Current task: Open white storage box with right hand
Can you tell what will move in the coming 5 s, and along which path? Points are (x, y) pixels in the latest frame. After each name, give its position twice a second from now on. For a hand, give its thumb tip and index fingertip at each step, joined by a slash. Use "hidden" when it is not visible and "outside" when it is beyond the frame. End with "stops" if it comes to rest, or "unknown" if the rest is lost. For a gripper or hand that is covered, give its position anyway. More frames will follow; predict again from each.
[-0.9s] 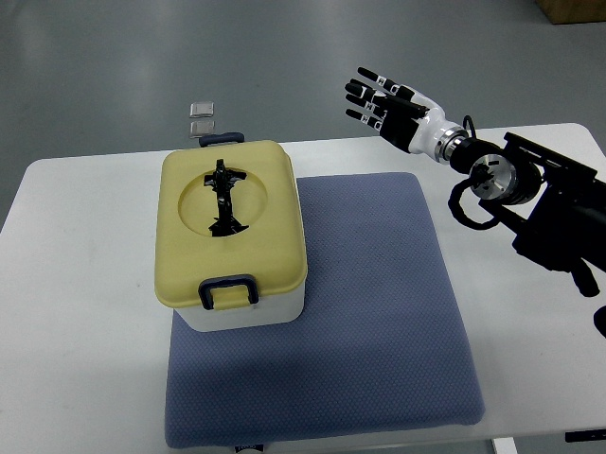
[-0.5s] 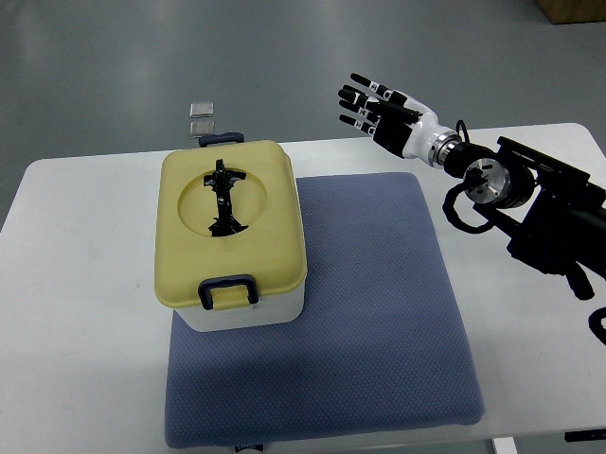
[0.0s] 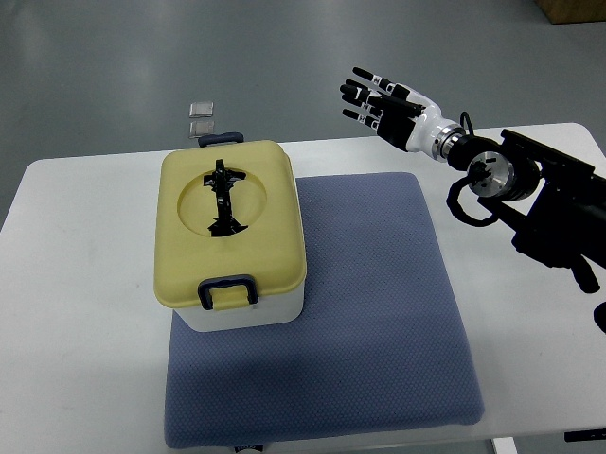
yellow lid with black handle: (230, 223) (230, 223) (230, 223) (230, 223) (230, 223) (230, 223) (230, 223) (230, 223) (230, 223) (233, 218) (246, 189)
white and black robot hand: (342, 89)/(354, 70) (327, 76)/(337, 42) (313, 88)/(307, 25) (289, 124)/(235, 49) (276, 147)/(210, 92) (263, 171)/(184, 134) (256, 191)/(167, 170) (255, 197)/(170, 178) (252, 201)/(179, 187) (239, 195)/(196, 197) (260, 155)/(223, 155)

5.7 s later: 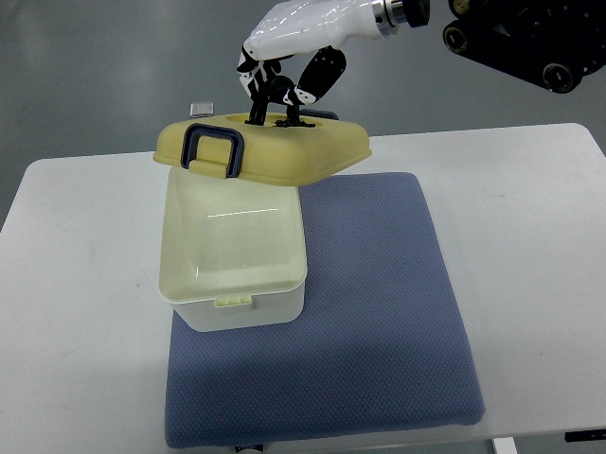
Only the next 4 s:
yellow lid with black handle: (264, 148) (314, 166) (364, 185) (401, 204) (386, 228) (383, 233) stops
white and black robot hand: (289, 98)/(260, 96) (342, 122)/(313, 122) (394, 146)/(366, 148) (431, 171)/(397, 169) (406, 199)/(340, 170) (385, 203)/(320, 160) (370, 169)/(329, 108) (371, 117)/(356, 74) (375, 82)/(380, 63)

